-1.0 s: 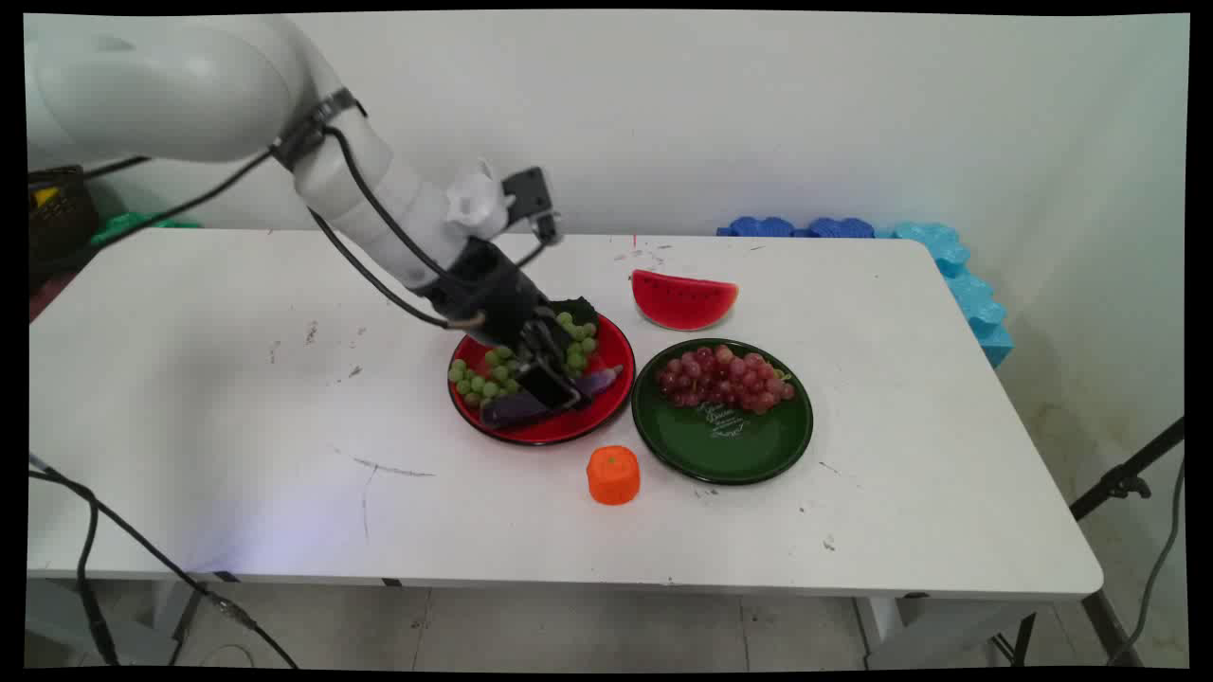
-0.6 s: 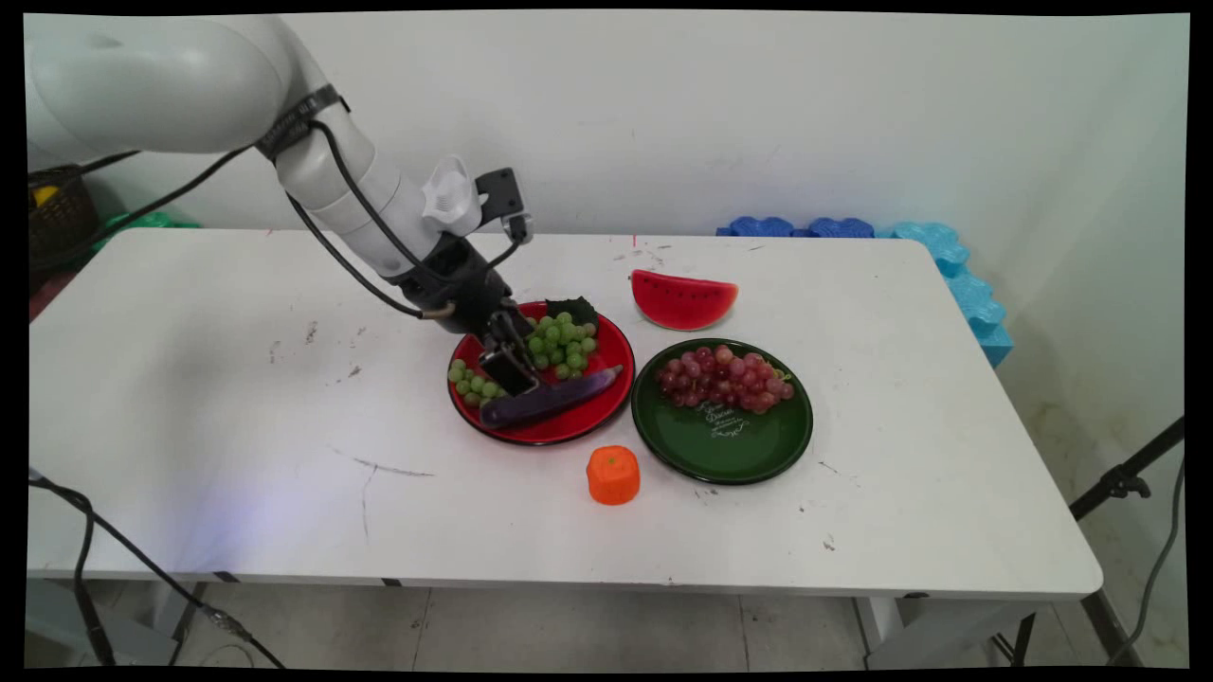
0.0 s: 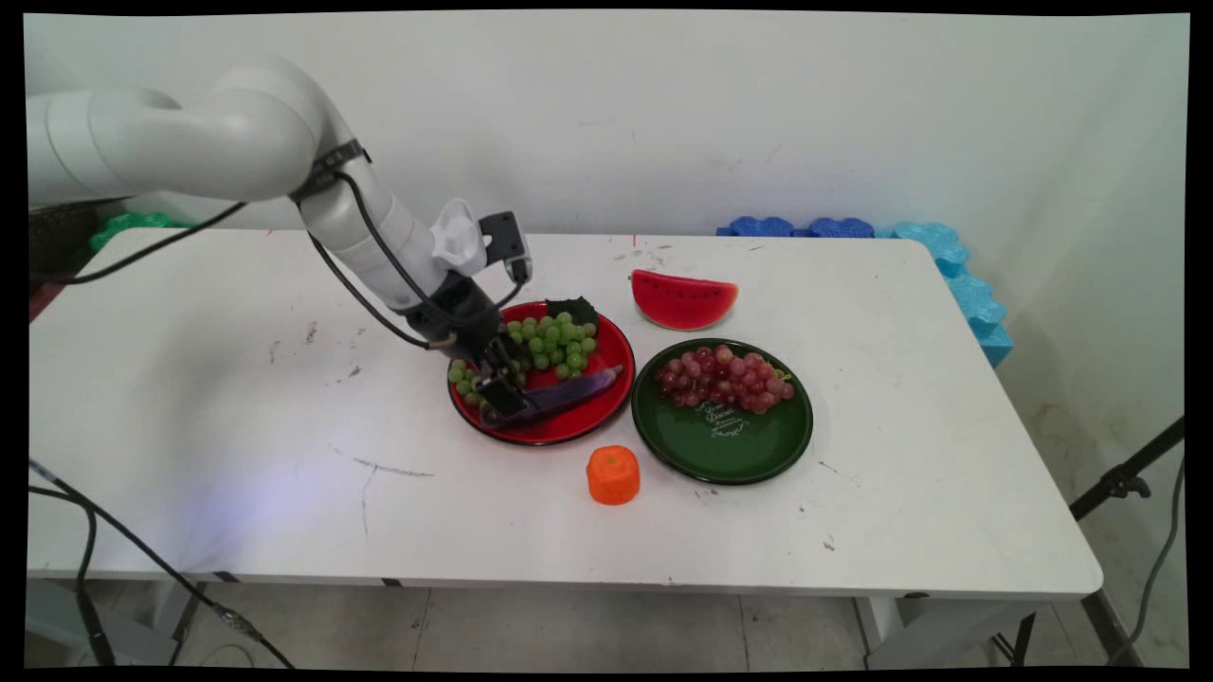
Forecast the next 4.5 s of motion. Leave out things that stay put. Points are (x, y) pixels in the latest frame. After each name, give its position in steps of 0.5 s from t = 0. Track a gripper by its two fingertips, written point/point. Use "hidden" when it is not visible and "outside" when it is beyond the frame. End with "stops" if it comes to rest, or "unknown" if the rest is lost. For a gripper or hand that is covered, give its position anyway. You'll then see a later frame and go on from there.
purple eggplant: (548, 398) (548, 398) (553, 400) (567, 391) (573, 366) (591, 372) (609, 428) (615, 496) (618, 526) (620, 536)
bunch of green grapes: (529, 354) (529, 354) (533, 356) (553, 354) stops
black robot gripper: (514, 422)/(531, 394) (526, 430)/(533, 394) (534, 422)/(534, 394) (544, 408)/(543, 383) (547, 383)/(548, 358) (560, 392)/(562, 363) (573, 450)/(575, 419) (580, 519)/(582, 488) (586, 550)/(588, 518) (588, 559)/(589, 527)

